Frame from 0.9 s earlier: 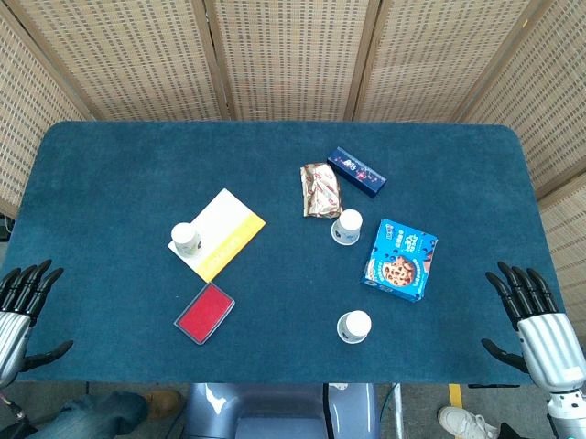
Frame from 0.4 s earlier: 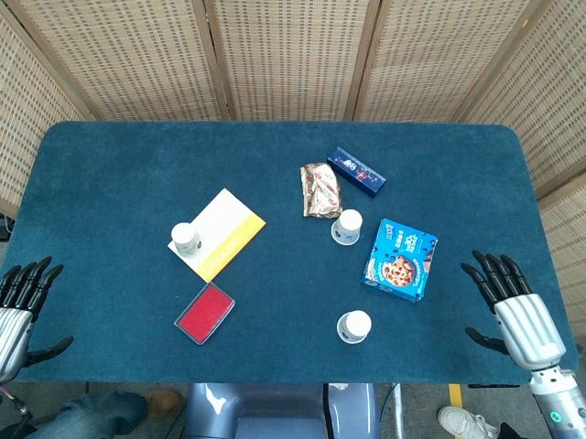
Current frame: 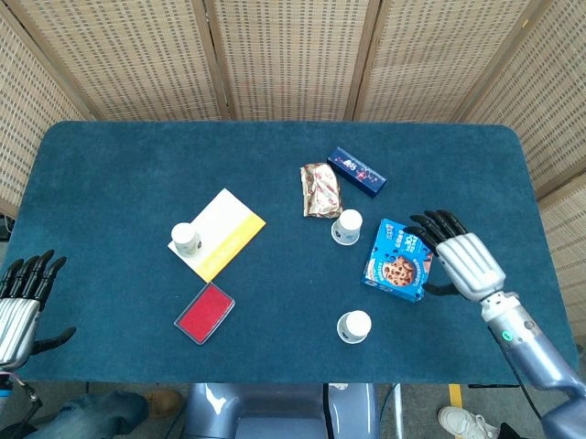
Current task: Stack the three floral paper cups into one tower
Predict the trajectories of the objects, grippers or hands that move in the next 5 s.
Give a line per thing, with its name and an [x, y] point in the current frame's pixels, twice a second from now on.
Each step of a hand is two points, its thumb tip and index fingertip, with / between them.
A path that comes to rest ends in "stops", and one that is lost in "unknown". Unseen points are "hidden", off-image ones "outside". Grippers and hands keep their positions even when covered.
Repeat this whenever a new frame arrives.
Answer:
white floral paper cup: [347, 227] [347, 227] [347, 227] [345, 227] [337, 235] [342, 282] [356, 321] stops
left robot hand: [75, 328]/[66, 258] [74, 319]/[64, 249] [75, 314]/[63, 244] [75, 313]/[64, 244] [78, 315]/[68, 245] [81, 317]/[73, 246] [82, 317]/[74, 247] [83, 318]/[75, 248] [83, 318]/[75, 248] [83, 314]/[76, 244] [104, 293]/[107, 225]
right robot hand: [423, 286]/[404, 230] [353, 240]/[342, 198] [345, 232]/[337, 199] [346, 234]/[340, 209] [342, 245]/[332, 220] [353, 295]/[335, 268] [368, 335]/[348, 310] [373, 338]/[350, 311] [382, 341]/[349, 302] [411, 321]/[370, 267] [453, 293]/[429, 237]

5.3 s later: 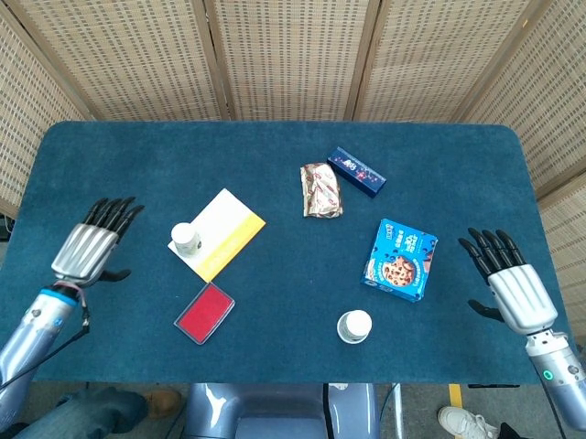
white floral paper cup: [187, 240] [187, 240] [187, 240] [188, 239] [199, 243] [275, 275] [341, 311] [357, 318] [358, 321] stops
left robot hand: [130, 272]/[144, 207] [176, 252]/[200, 205] [179, 250]/[200, 214] [181, 249]/[197, 219] [193, 251]/[205, 226] [259, 285]/[284, 261] [324, 317]/[356, 301] [342, 325]/[378, 314] [345, 329]/[384, 320] [344, 325]/[408, 309] [276, 268]/[329, 228]
right robot hand: [469, 302]/[460, 241] [484, 314]/[486, 249] [487, 312]/[489, 247] [488, 312]/[491, 246] [490, 311]/[495, 245] [498, 308]/[507, 241] [505, 305]/[519, 239] [509, 304]/[525, 237] [516, 302]/[535, 235] [515, 302]/[534, 235] [508, 306]/[522, 240]

